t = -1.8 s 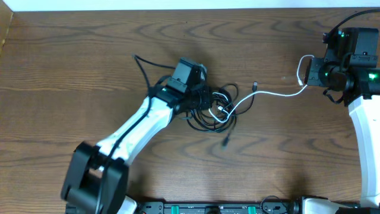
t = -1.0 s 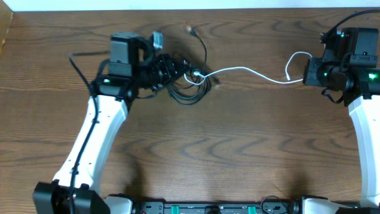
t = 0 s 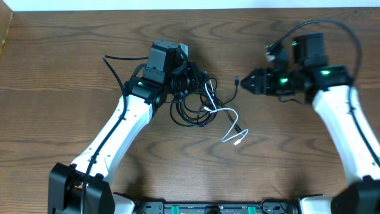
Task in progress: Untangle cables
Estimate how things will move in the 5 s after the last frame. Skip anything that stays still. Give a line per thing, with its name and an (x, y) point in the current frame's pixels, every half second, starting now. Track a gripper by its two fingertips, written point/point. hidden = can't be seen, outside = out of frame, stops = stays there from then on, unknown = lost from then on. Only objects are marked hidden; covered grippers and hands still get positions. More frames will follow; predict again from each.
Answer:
white cable: (223, 114) (224, 107) (226, 100) (227, 93) (229, 101) (229, 101) (229, 101) (230, 102) (229, 102) stops
black coiled cable: (199, 105) (208, 103) (217, 101) (226, 99) stops
robot's left gripper: (208, 77)/(208, 77) (214, 68)/(215, 68) (202, 51)/(202, 50) (183, 67)/(186, 63) (172, 75)/(182, 65) (171, 76)/(181, 67) stops
robot's right gripper: (242, 83)/(255, 85) (211, 99)/(221, 99) (226, 106)/(226, 106) (247, 89)/(247, 89) (240, 101)/(249, 99) (238, 110)/(248, 103) (237, 112)/(249, 102) (239, 113)/(247, 106) (244, 110)/(244, 110) (272, 74)/(272, 74) (283, 78)/(289, 75)

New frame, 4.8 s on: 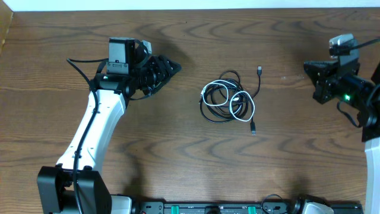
white cable: (228, 99) (228, 99) (228, 99) (230, 97) (234, 92) (258, 58) (274, 60) (278, 75) (301, 90) (303, 80) (281, 76)
black coiled cable: (226, 99) (226, 99) (226, 99) (227, 99) (227, 100) (235, 95) (252, 96) (256, 96) stops
robot's left gripper: (169, 76)/(179, 66) (168, 78)/(178, 68) (168, 80)/(178, 70) (168, 80)/(178, 70) (168, 80)/(178, 70) (168, 80)/(178, 70) (175, 74)/(189, 65) (215, 80)/(238, 88) (202, 84)/(226, 92) (169, 82)/(197, 85) (146, 87)/(174, 82)
robot's right gripper: (303, 66)/(303, 66) (246, 98)/(254, 94) (227, 107)/(239, 105) (229, 110)/(230, 110) (241, 88)/(241, 88) (292, 35)/(292, 35) (284, 37)/(284, 37) (271, 53)/(271, 53) (327, 76)/(327, 76) (347, 82)/(376, 99) (293, 75)/(321, 85)

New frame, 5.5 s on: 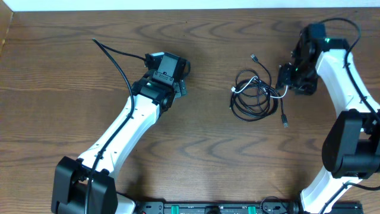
white cable: (278, 83) (277, 84) (277, 84) (277, 84) (297, 74) (318, 78) (274, 77) (261, 80) (249, 84) (245, 83) (250, 77)
black coiled cable: (256, 96) (256, 96) (256, 96) (256, 96) (269, 95) (292, 93) (261, 96) (237, 96) (213, 95) (196, 94) (179, 90)
robot's left gripper: (146, 88)/(174, 82) (146, 88)/(174, 82) (146, 88)/(174, 82) (146, 88)/(174, 82) (146, 89)/(174, 84) (146, 89)/(174, 84) (146, 89)/(174, 84) (145, 89)/(174, 83) (167, 95)/(193, 88) (175, 100)/(192, 95) (170, 98)/(170, 98)
robot's right gripper: (277, 87)/(295, 92) (277, 95)/(283, 96) (276, 93)/(282, 95) (277, 95)/(277, 95) (330, 63)/(330, 63) (318, 67)/(318, 67) (247, 51)/(247, 51) (268, 71)/(268, 71) (267, 80)/(267, 80) stops

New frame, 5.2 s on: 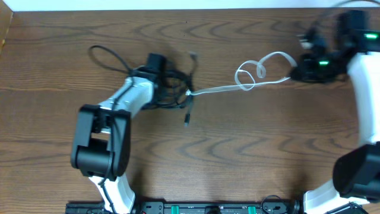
white cable: (252, 75) (305, 68) (347, 63) hidden hidden hidden hidden hidden (351, 73) (351, 84) (351, 92)
black coiled cable: (172, 88) (179, 87) (185, 87) (190, 88) stops
robot's left gripper: (147, 99)/(148, 98) (148, 98)/(148, 98) (169, 102)/(171, 101) (173, 104)/(176, 102) (173, 104)/(178, 101) (173, 105)/(180, 100) stops
robot's right gripper: (297, 75)/(297, 75) (338, 67)/(338, 67) outside outside outside outside outside (370, 97)/(370, 97) (321, 78)/(321, 78) (348, 64)/(348, 64) outside

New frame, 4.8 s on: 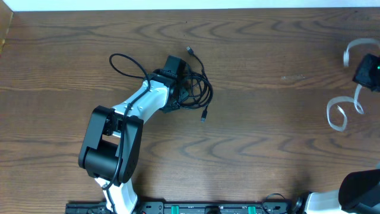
white cable: (351, 92) hidden (351, 118) (368, 155) (359, 149) (345, 145) stops
black coiled cable: (193, 89) (193, 89) (193, 89) (193, 89) (193, 89) (193, 89) (193, 89) (196, 88) (209, 88) (217, 90) (214, 89)
robot's left gripper: (172, 103)/(179, 97) (171, 103)/(179, 97) (171, 103)/(179, 97) (171, 103)/(179, 97) (171, 103)/(179, 97) (171, 103)/(179, 97) (171, 103)/(179, 97) (174, 100)/(175, 100) (186, 97)/(187, 97) (211, 93)/(212, 92) (214, 82)/(215, 82)
robot's right gripper: (366, 79)/(366, 79) outside (363, 117)/(363, 117) (363, 110)/outside (335, 106)/(352, 134) (317, 104)/(321, 134) (327, 92)/(329, 123) (290, 79)/(308, 99) (269, 85)/(289, 101) (264, 84)/(284, 99) (254, 87)/(274, 97)

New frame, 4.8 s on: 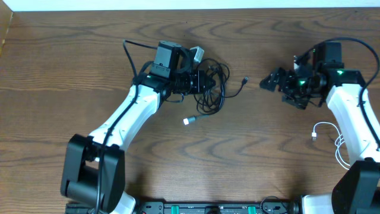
black coiled cable: (213, 89) (215, 90) (216, 91) (217, 92) (213, 92) (218, 93) (224, 89) (230, 86) (206, 103) stops
robot's left gripper: (214, 82)/(215, 82) (215, 83)/(216, 83) (217, 84)/(217, 84) (217, 84)/(218, 84) (218, 85)/(219, 85) (225, 87)/(226, 86) (217, 89)/(218, 89) (203, 91)/(204, 91) (192, 91)/(193, 91) (196, 90)/(213, 88) (178, 96)/(196, 93)
robot's right gripper: (261, 84)/(281, 97) (245, 85)/(263, 92) (232, 90)/(242, 97) (222, 85)/(228, 93) (218, 85)/(223, 91) (217, 88)/(219, 90) (237, 91)/(237, 91) (287, 64)/(287, 64) (294, 71)/(298, 76) (270, 82)/(286, 91) (253, 90)/(267, 96)

